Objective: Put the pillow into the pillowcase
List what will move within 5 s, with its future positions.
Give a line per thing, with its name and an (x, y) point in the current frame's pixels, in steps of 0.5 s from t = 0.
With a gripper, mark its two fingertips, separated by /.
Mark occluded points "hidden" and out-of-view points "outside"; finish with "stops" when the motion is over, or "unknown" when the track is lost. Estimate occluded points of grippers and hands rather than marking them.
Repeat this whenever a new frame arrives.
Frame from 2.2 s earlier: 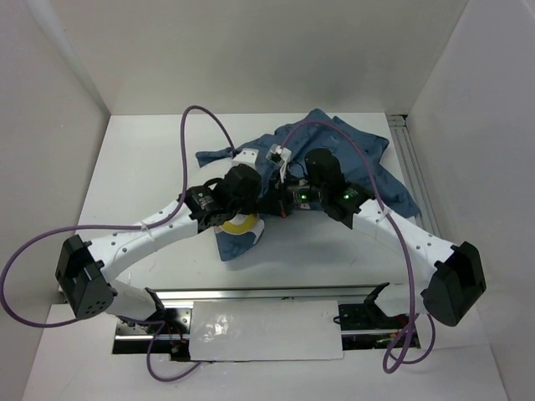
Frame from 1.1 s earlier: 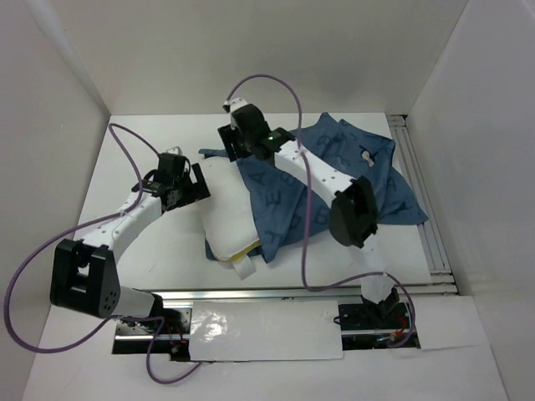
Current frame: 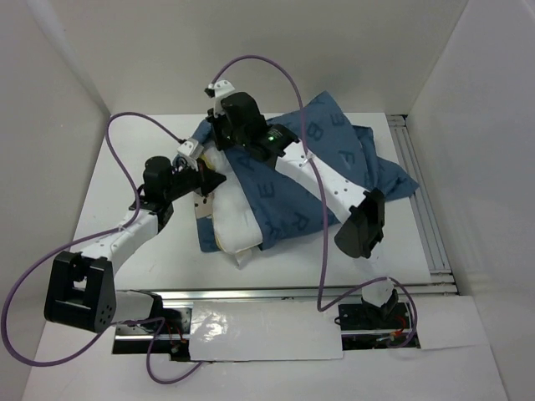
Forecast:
white pillow with yellow band: (273, 186) (280, 171) (276, 169) (278, 169) (279, 168) (285, 167) (292, 169) (296, 171) (298, 172) (295, 169) (286, 159)
blue cartoon-print pillowcase: (301, 174) (301, 159) (301, 162) (299, 160) (300, 160) (305, 161) (315, 164) (320, 166) (318, 168) (315, 167) (305, 165)
robot's left gripper: (226, 176)/(226, 176) (232, 170)/(233, 171) (205, 187)/(224, 183) (223, 227)/(243, 228) (249, 218)/(249, 218) (254, 206)/(254, 206) (257, 206)/(258, 206) (226, 213)/(248, 210) (195, 217)/(218, 207) (198, 216)/(217, 209) (229, 191)/(249, 188)
robot's right gripper: (210, 136)/(210, 136) (210, 146)/(211, 146) (230, 170)/(254, 162) (275, 215)/(294, 208) (283, 217)/(284, 217) (277, 217)/(277, 217) (280, 240)/(280, 240) (260, 232)/(284, 217) (243, 196)/(266, 182) (263, 184)/(263, 184) (271, 149)/(271, 149)

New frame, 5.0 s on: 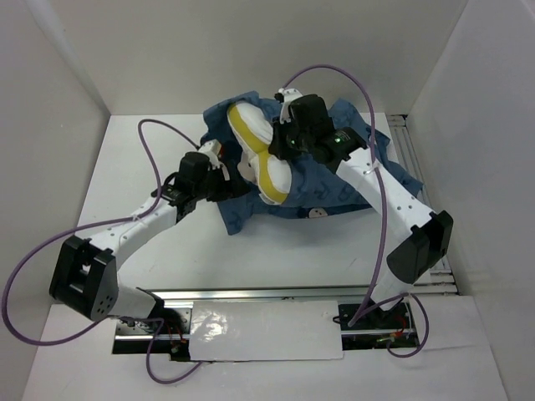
white pillow with yellow band: (286, 159) (284, 160) (282, 160) (278, 170) (261, 171) (262, 171) (263, 170) stops
blue cartoon-print pillowcase: (305, 165) (302, 166) (297, 165) (292, 176) (263, 173) (265, 174) stops
robot's left gripper: (229, 191)/(249, 188) (237, 184)/(259, 179) (240, 173)/(258, 168) (231, 180)/(231, 180) (198, 202)/(198, 202) (200, 220)/(202, 220) (213, 221)/(225, 214) (217, 214)/(225, 205) (224, 202)/(229, 197) (222, 206)/(232, 196) (233, 195)/(233, 195)
robot's right gripper: (270, 149)/(271, 149) (267, 151)/(268, 151) (267, 152)/(268, 152) (271, 164)/(272, 164) (269, 178)/(270, 178) (262, 191)/(263, 191) (250, 181)/(251, 181) (248, 181)/(249, 181) (246, 181)/(247, 181) (244, 178)/(245, 178) (248, 176)/(249, 176)

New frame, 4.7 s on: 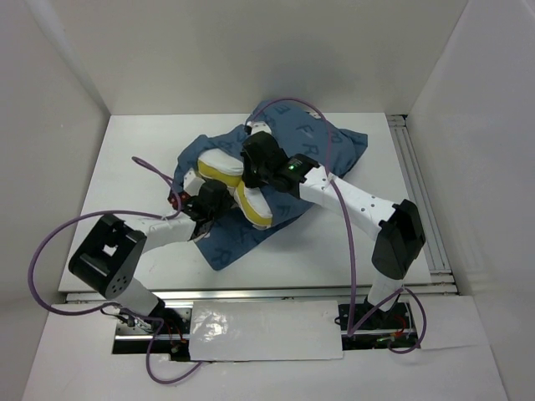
white pillow with yellow band: (265, 167) (267, 168) (268, 168) (270, 167) (277, 173) (280, 176) (280, 176) (273, 175) (267, 176) stops
blue cartoon-print pillowcase: (267, 175) (269, 175) (270, 175) (272, 168) (277, 175) (280, 180) (279, 180) (271, 183) (263, 187) stops
robot's left gripper: (225, 203)/(233, 195) (230, 195)/(230, 195) (212, 208)/(212, 208) (223, 204)/(223, 204) (200, 207)/(216, 202) (197, 212)/(215, 205) (216, 206)/(216, 206) (193, 172)/(193, 172) (162, 189)/(189, 175) (170, 204)/(194, 192) (190, 200)/(204, 195)
robot's right gripper: (244, 178)/(245, 177) (249, 177)/(250, 177) (248, 185)/(248, 185) (236, 186)/(237, 186) (233, 196)/(247, 197) (232, 201)/(252, 195) (227, 200)/(239, 194) (231, 200)/(231, 200) (213, 201)/(225, 194) (223, 186)/(239, 175) (244, 220)/(254, 211)

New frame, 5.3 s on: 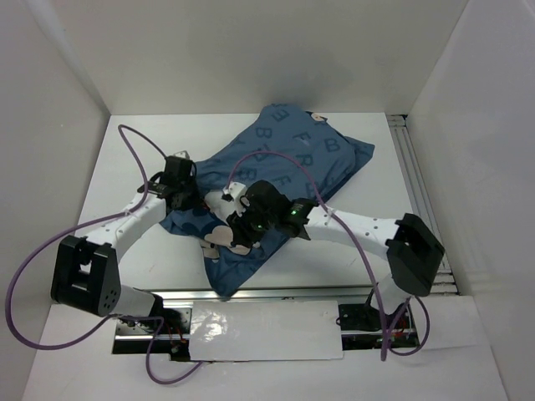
blue cartoon-print pillowcase: (262, 189) (261, 188) (255, 181) (251, 186) (251, 186) (251, 186) (252, 186) (253, 186) (253, 186) (254, 185) (263, 162)
robot's left gripper: (199, 202)/(199, 202) (193, 187)/(193, 187) (190, 154)/(190, 154) (159, 153)/(175, 145) (139, 162)/(162, 147) (181, 178)/(189, 175) (211, 200)/(211, 200) (212, 189)/(212, 189) (156, 201)/(173, 187) (174, 214)/(192, 202) (199, 182)/(215, 174)
robot's right gripper: (234, 241)/(241, 231) (229, 237)/(229, 237) (231, 202)/(231, 202) (221, 218)/(239, 204) (218, 190)/(234, 179) (220, 195)/(225, 191) (221, 184)/(221, 184) (217, 191)/(217, 191) (212, 191)/(212, 191) (194, 191)/(210, 184) (257, 141)/(283, 138)

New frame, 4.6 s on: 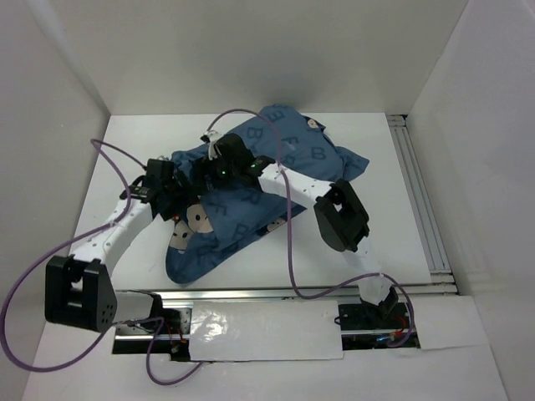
blue cartoon-print pillowcase: (254, 185) (264, 158) (273, 148) (274, 148) (274, 148) (274, 148) (274, 148) (275, 138) (278, 122) (281, 182) (268, 203)
robot's left gripper: (179, 212)/(197, 201) (201, 170)/(217, 163) (150, 171)/(171, 156) (158, 189)/(174, 177) (166, 180)/(166, 180) (165, 181)/(165, 181) (164, 181)/(164, 181) (157, 169)/(157, 169) (54, 71)/(54, 71) (74, 93)/(74, 93) (140, 152)/(157, 138)
robot's right gripper: (193, 189)/(212, 180) (270, 137)/(296, 136) (322, 153)/(346, 161) (356, 161)/(378, 175) (363, 174)/(385, 188) (364, 181)/(388, 185) (361, 179)/(371, 179) (381, 150)/(381, 150) (480, 47)/(480, 47) (455, 79)/(455, 79) (356, 144)/(377, 154)

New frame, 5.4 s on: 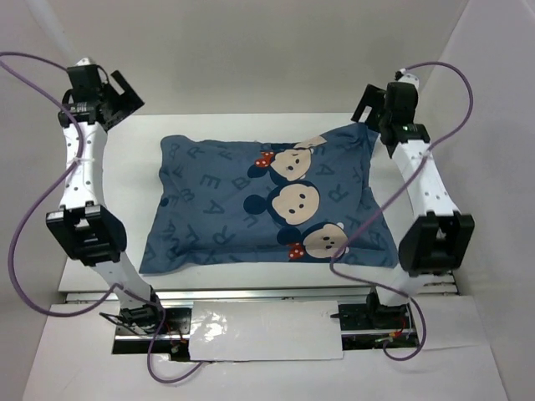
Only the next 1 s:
robot's left gripper: (119, 120)/(142, 103) (171, 193)/(197, 183) (166, 200)/(192, 188)
robot's right gripper: (359, 113)/(385, 124) (327, 162)/(353, 167) (332, 164)/(359, 171)

